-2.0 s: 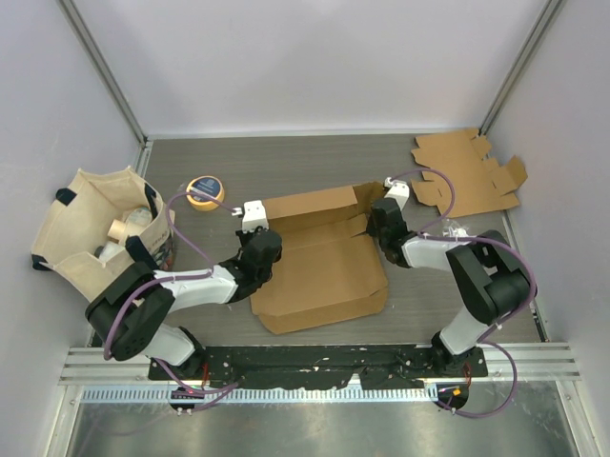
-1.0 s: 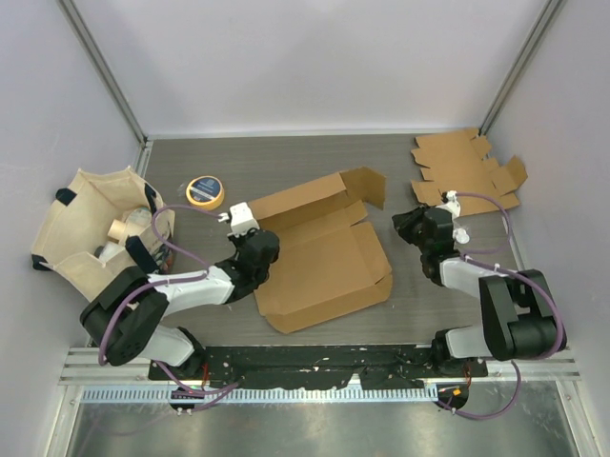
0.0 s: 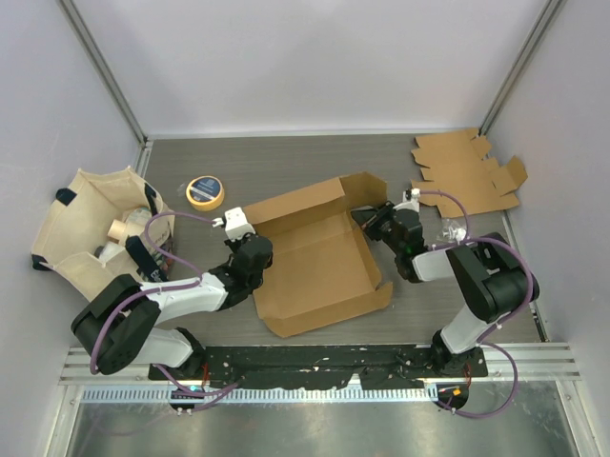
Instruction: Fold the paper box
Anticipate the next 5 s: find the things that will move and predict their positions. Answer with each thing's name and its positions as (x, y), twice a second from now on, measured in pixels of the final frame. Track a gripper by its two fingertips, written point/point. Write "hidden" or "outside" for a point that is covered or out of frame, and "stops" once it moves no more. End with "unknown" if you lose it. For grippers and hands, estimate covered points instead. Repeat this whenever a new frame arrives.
brown cardboard box: (317, 253) (317, 258) (317, 256) (316, 256) (313, 257) (310, 260) (307, 258) (294, 237) (282, 217) (282, 206) (278, 211)
robot's left gripper: (253, 234)/(255, 233) (255, 233)/(256, 233) (254, 234)/(255, 233) (255, 234)/(256, 233) (255, 233)/(257, 233) (256, 236)/(270, 235) (239, 247)/(265, 244) (285, 261)/(297, 261) (332, 253)/(336, 253) (327, 259)/(329, 259) (327, 258)/(328, 258)
robot's right gripper: (352, 213)/(352, 214) (348, 225)/(349, 225) (384, 214)/(407, 221) (375, 207)/(395, 205) (363, 219)/(364, 219) (361, 227)/(362, 227) (360, 223)/(361, 223) (359, 216)/(359, 216) (353, 217)/(354, 217) (345, 213)/(347, 214) (306, 214)/(327, 219)

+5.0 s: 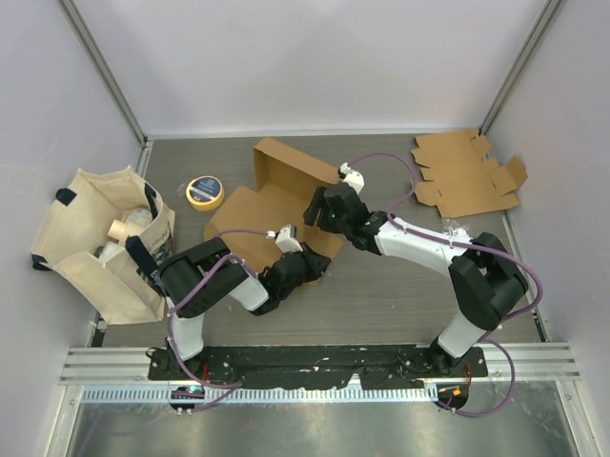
brown cardboard box: (278, 211) (279, 211) (281, 211) (281, 211) (280, 213) (278, 215) (308, 240) (327, 263) (330, 268) stops
robot's left gripper: (327, 258)/(328, 258) (327, 257)/(329, 256) (328, 257)/(329, 257) (328, 258)/(330, 257) (328, 258)/(330, 257) (328, 258)/(329, 257) (310, 256)/(320, 255) (252, 246)/(268, 246) (245, 254)/(270, 254) (258, 236)/(263, 236) (257, 232)/(258, 232)
robot's right gripper: (307, 214)/(328, 219) (307, 216)/(324, 212) (343, 238)/(366, 233) (339, 226)/(358, 217) (320, 207)/(340, 198) (331, 194)/(343, 194) (337, 196)/(339, 196) (350, 201)/(351, 200) (347, 206)/(349, 205) (348, 208)/(349, 207) (343, 209)/(345, 209)

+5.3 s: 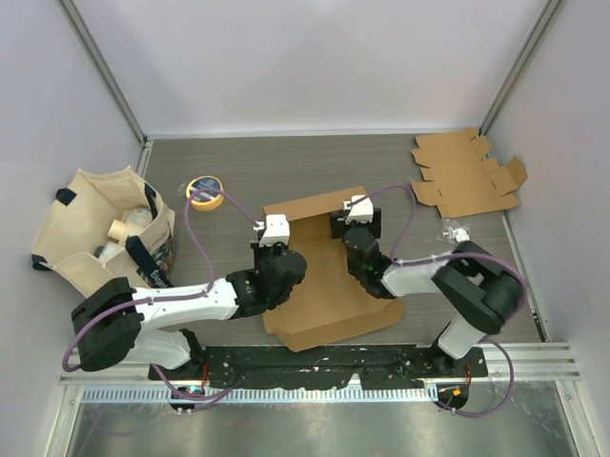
brown cardboard box: (330, 269) (330, 278) (331, 284) (330, 286) (330, 287) (330, 287) (330, 287) (330, 287) (329, 282) (312, 255) (288, 226)
robot's left gripper: (267, 235)/(268, 235) (273, 238)/(274, 238) (273, 240)/(274, 240) (251, 246)/(284, 244) (257, 264)/(285, 269) (317, 297)/(332, 324) (336, 327)/(341, 356) (343, 332)/(348, 364) (344, 335)/(347, 350) (348, 326)/(348, 326) (322, 203)/(322, 203)
robot's right gripper: (340, 213)/(367, 211) (354, 227)/(385, 223) (371, 240)/(402, 243) (377, 250)/(409, 255) (378, 271)/(409, 278) (379, 278)/(405, 290) (394, 246)/(421, 260) (394, 248)/(421, 263) (394, 249)/(420, 264) (411, 233)/(440, 251) (400, 189)/(432, 199)

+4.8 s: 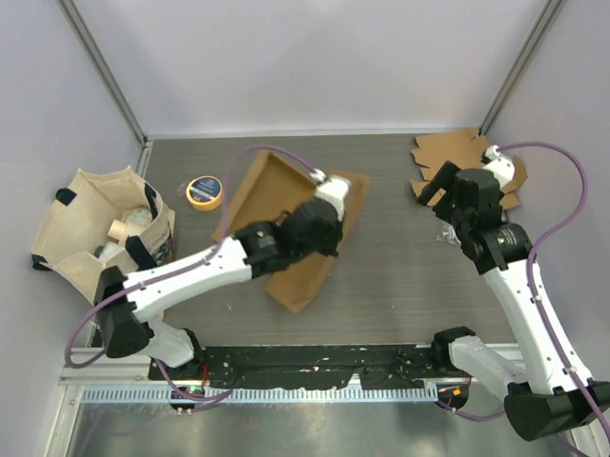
brown cardboard box: (291, 227) (283, 225) (275, 223) (277, 222) (283, 221) (284, 221) (283, 221) (289, 210) (284, 214) stops
small clear bag of white parts: (456, 232) (456, 232) (456, 232) (456, 232) hidden hidden hidden (456, 232) (456, 232) (453, 235) (398, 240)
robot's left gripper: (341, 235)/(341, 235) (286, 179)/(287, 179) (267, 164)/(267, 163) (263, 177)/(263, 156) (235, 186)/(266, 188) (280, 166)/(294, 203) (286, 168)/(288, 175) (282, 169)/(283, 170) (281, 171)/(282, 174) (284, 166)/(285, 169) (285, 165)/(287, 168)
robot's right gripper: (425, 190)/(457, 208) (333, 242)/(360, 228) (332, 237)/(357, 224) (327, 213)/(332, 211) (333, 192)/(334, 191) (335, 201)/(335, 200) (334, 203)/(341, 193) (419, 203)/(448, 220) (448, 217)/(474, 233) (441, 227)/(466, 239) (428, 231)/(440, 238)

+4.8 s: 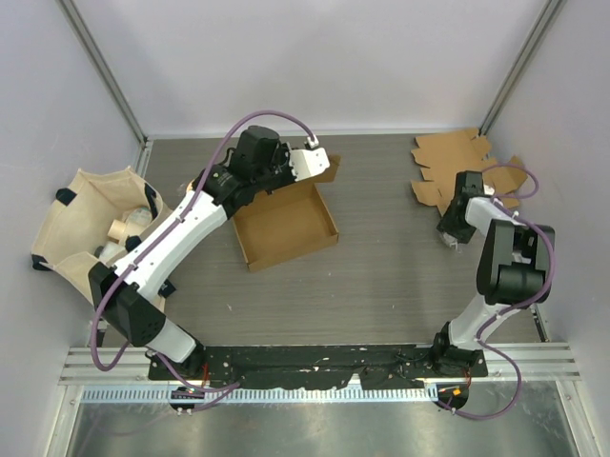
brown cardboard box: (284, 213) (283, 212) (283, 222) (283, 227) (283, 227) (283, 227) (283, 227) (283, 227) (283, 227) (308, 223) (311, 230)
small clear bag of white parts: (452, 237) (306, 245) (250, 287) (227, 305) hidden hidden hidden (374, 256) (378, 258) (367, 255) (344, 245)
robot's left gripper: (284, 166)/(286, 169) (288, 160)/(289, 163) (273, 146)/(287, 159) (192, 186)/(230, 186) (169, 236)/(202, 224) (154, 240)/(183, 228) (189, 234)/(223, 232) (288, 223)/(308, 250) (304, 227)/(309, 245) (311, 215)/(312, 215) (304, 201)/(305, 201)
robot's right gripper: (445, 234)/(458, 241) (314, 225)/(336, 227) (323, 208)/(345, 204) (262, 301)/(279, 280) (217, 326)/(228, 296) (220, 310)/(230, 288) (259, 310)/(267, 297) (354, 267)/(367, 263) (375, 260)/(389, 260) (368, 259)/(381, 259) (336, 251)/(347, 248)

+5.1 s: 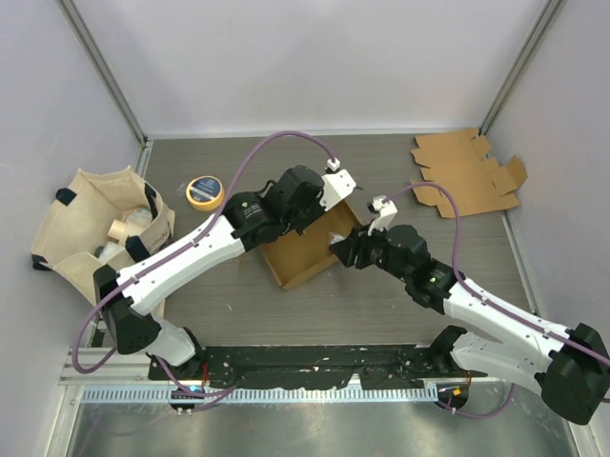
brown cardboard box: (304, 234) (296, 238) (296, 239) (298, 245) (300, 246) (308, 239) (317, 233) (324, 228) (322, 225) (317, 210) (319, 199)
small clear bag of white parts: (338, 242) (301, 255) (278, 260) (275, 267) (274, 269) (283, 264) (291, 259) (298, 255) (296, 255) (292, 249) (295, 239)
robot's left gripper: (306, 208)/(307, 208) (302, 210)/(302, 211) (301, 211)/(301, 212) (297, 211)/(298, 211) (298, 210)/(298, 211) (285, 186)/(299, 208) (210, 211)/(243, 218) (223, 198)/(252, 201) (257, 189)/(264, 191) (265, 189)/(265, 189) (273, 178)/(273, 178)
robot's right gripper: (332, 246)/(342, 243) (307, 233)/(323, 226) (357, 221)/(383, 215) (351, 230)/(374, 214) (342, 213)/(356, 195) (350, 205)/(350, 204) (369, 196)/(370, 196) (376, 194)/(377, 194) (375, 191)/(376, 191) (366, 186)/(367, 185) (369, 177)/(370, 177)

